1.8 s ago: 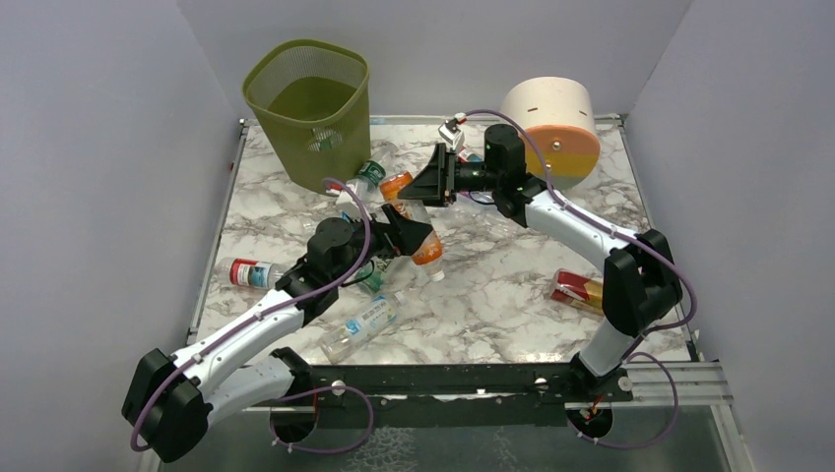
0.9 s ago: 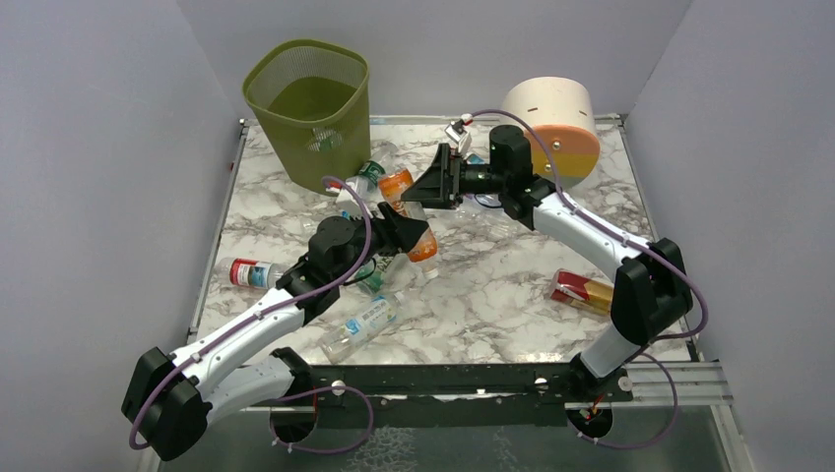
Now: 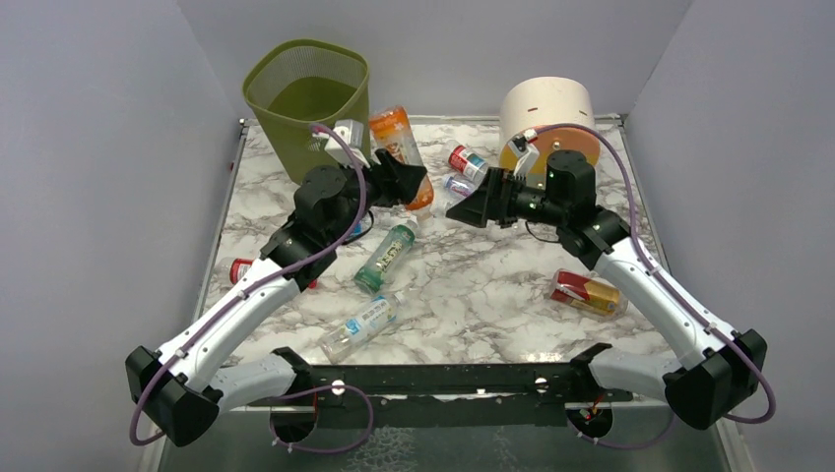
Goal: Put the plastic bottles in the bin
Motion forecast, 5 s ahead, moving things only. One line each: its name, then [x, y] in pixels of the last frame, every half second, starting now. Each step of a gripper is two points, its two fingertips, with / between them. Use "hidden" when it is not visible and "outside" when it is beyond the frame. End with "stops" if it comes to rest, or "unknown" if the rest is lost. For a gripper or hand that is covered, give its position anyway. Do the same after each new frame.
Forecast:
orange-labelled plastic bottle: [403, 162] [344, 102] [285, 42] [279, 38] [299, 71] [307, 93] [313, 113] stops
left gripper: [425, 171]/[389, 154] [367, 107]/[330, 93] [309, 43]/[271, 31] [301, 38]/[266, 27] [309, 57]/[275, 45] [309, 71]/[270, 57] [308, 84]/[263, 70] [377, 134]/[341, 113] [452, 188]/[426, 160] [464, 192]/[431, 174] [471, 193]/[429, 187]
right gripper: [446, 213]/[472, 224] [447, 228]/[474, 238] [447, 244]/[475, 252] [449, 246]/[475, 254] [449, 248]/[476, 255] [446, 239]/[473, 249] [443, 229]/[470, 242] [442, 217]/[465, 231] [441, 204]/[460, 220] [443, 214]/[461, 233] [446, 226]/[463, 248]

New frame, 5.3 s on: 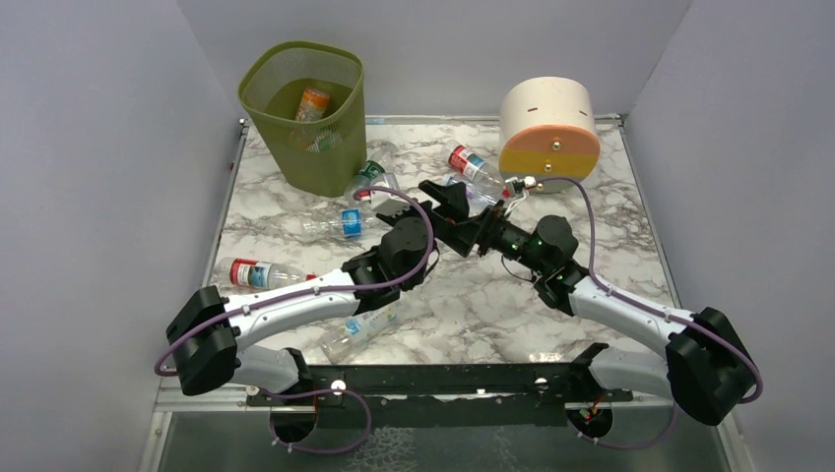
left gripper: [465, 186]/[424, 183] [466, 185]/[428, 178] [467, 184]/[432, 173] [466, 184]/[431, 173] [464, 184]/[430, 173] [462, 184]/[428, 173] [464, 187]/[429, 176] [467, 190]/[432, 180] [471, 193]/[435, 182] [475, 191]/[441, 178] [472, 182]/[445, 169]
right gripper: [441, 226]/[459, 248] [444, 227]/[463, 249] [447, 228]/[466, 250] [447, 228]/[466, 250] [447, 228]/[466, 250] [445, 229]/[466, 251] [447, 231]/[468, 254] [449, 234]/[471, 257] [452, 236]/[476, 260] [456, 235]/[483, 261] [462, 230]/[491, 257]

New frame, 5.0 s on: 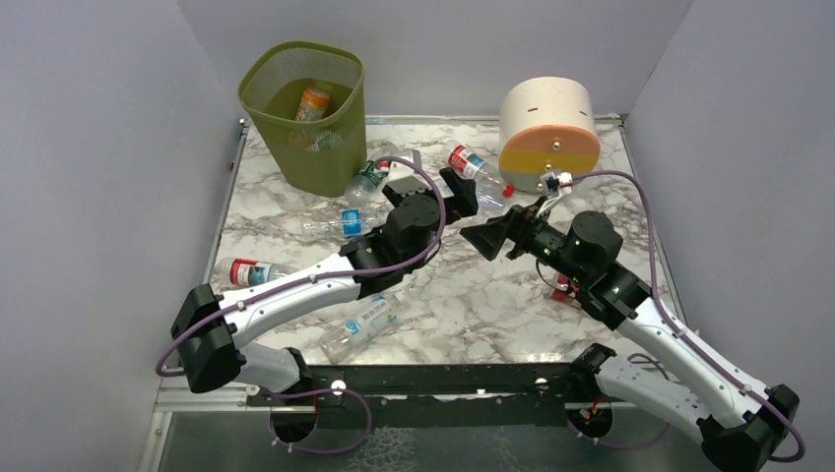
amber bottle with red label: [587, 295] [587, 295] [587, 295] [587, 295] [587, 295] [589, 295] [589, 295] [585, 291] [576, 291] [546, 298] [526, 272]
left gripper: [474, 183]/[446, 169] [448, 177]/[421, 155] [470, 218]/[453, 180] [540, 269]/[538, 235] [571, 288]/[580, 261] [571, 298]/[588, 277] [567, 304]/[589, 285] [562, 301]/[588, 282] [552, 306]/[577, 286] [525, 315]/[548, 291] [508, 295]/[530, 270]
right gripper: [461, 231]/[491, 258] [479, 219]/[496, 240] [502, 218]/[514, 239] [522, 203]/[540, 229] [530, 205]/[553, 231] [521, 214]/[547, 240] [512, 217]/[540, 246] [509, 219]/[539, 249] [506, 222]/[538, 250] [504, 225]/[538, 251] [502, 235]/[540, 262]

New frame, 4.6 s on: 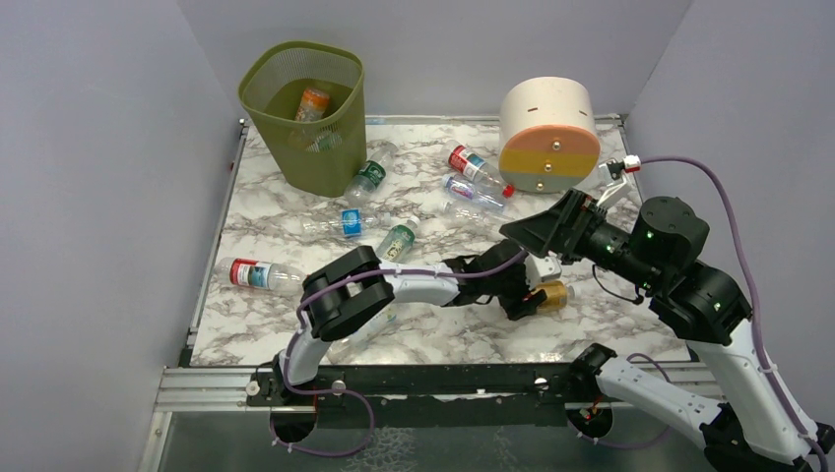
amber bottle with red label: [539, 299] [521, 262] [501, 225] [466, 174] [423, 97] [366, 45] [330, 59] [317, 108] [310, 125] stops
left gripper: [518, 317]/[541, 292] [504, 287]/[525, 262] [488, 257]/[507, 230] [447, 211]/[460, 173] [411, 147]/[419, 105] [362, 97]/[363, 57] [335, 90]/[319, 55] [328, 88]/[308, 50] [334, 98]/[305, 65] [362, 147]/[324, 117] [386, 176]/[347, 141]
right gripper: [500, 228]/[536, 254] [503, 238]/[542, 264] [505, 246]/[546, 273] [491, 242]/[533, 268] [479, 240]/[516, 262] [468, 244]/[504, 263] [461, 246]/[497, 263] [449, 242]/[480, 255] [442, 228]/[465, 236] [453, 217]/[477, 218] [465, 229]/[491, 228]

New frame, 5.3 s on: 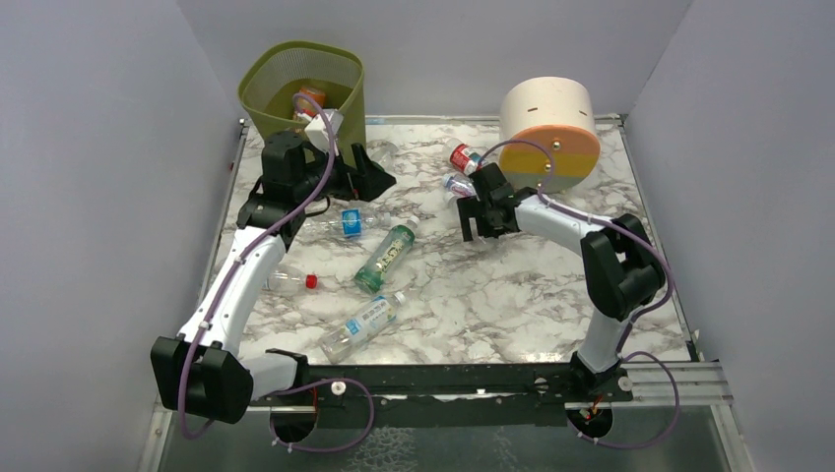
clear unlabelled bottle with white cap: [475, 223] [467, 210] [459, 196] [449, 195] [443, 200] [437, 204] [435, 203] [438, 196] [439, 186] [387, 129] [320, 81]
left gripper: [395, 180]/[356, 145] [411, 188]/[368, 153] [427, 196]/[381, 162] [434, 197]/[385, 164] [437, 195]/[388, 164] [441, 194]/[391, 164] [445, 189]/[396, 161] [448, 178]/[398, 151] [449, 164]/[398, 136] [395, 108]/[338, 87] [324, 59]/[263, 43]
right gripper: [466, 240]/[491, 236] [462, 233]/[485, 235] [458, 226]/[480, 235] [446, 224]/[471, 234] [439, 228]/[465, 239] [431, 233]/[459, 243] [432, 227]/[462, 240] [448, 214]/[477, 232] [468, 204]/[497, 228] [467, 208]/[496, 231] [448, 218]/[475, 235]

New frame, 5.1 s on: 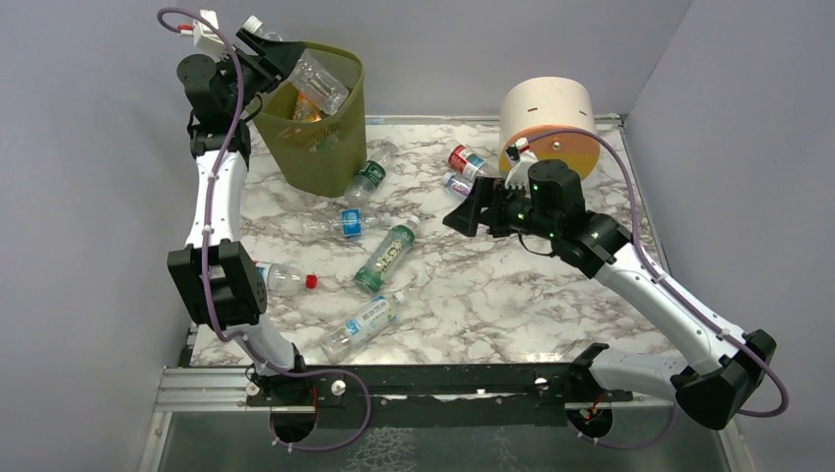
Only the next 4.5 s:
clear unlabelled bottle with white cap: [301, 68] [288, 67] [310, 111] [327, 116] stops
left gripper: [304, 46]/[243, 31] [288, 43]/[232, 25] [280, 37]/[221, 20] [281, 43]/[214, 24] [323, 102]/[255, 80] [365, 158]/[313, 128] [370, 179]/[319, 147] [373, 184]/[323, 150] [378, 192]/[329, 157] [380, 194]/[331, 159]
right gripper: [442, 220]/[470, 236] [436, 220]/[462, 232] [434, 215]/[463, 227] [430, 206]/[457, 215] [439, 193]/[460, 196] [451, 193]/[475, 192] [456, 203]/[479, 202] [462, 206]/[484, 205] [462, 211]/[484, 209] [457, 202]/[480, 201]

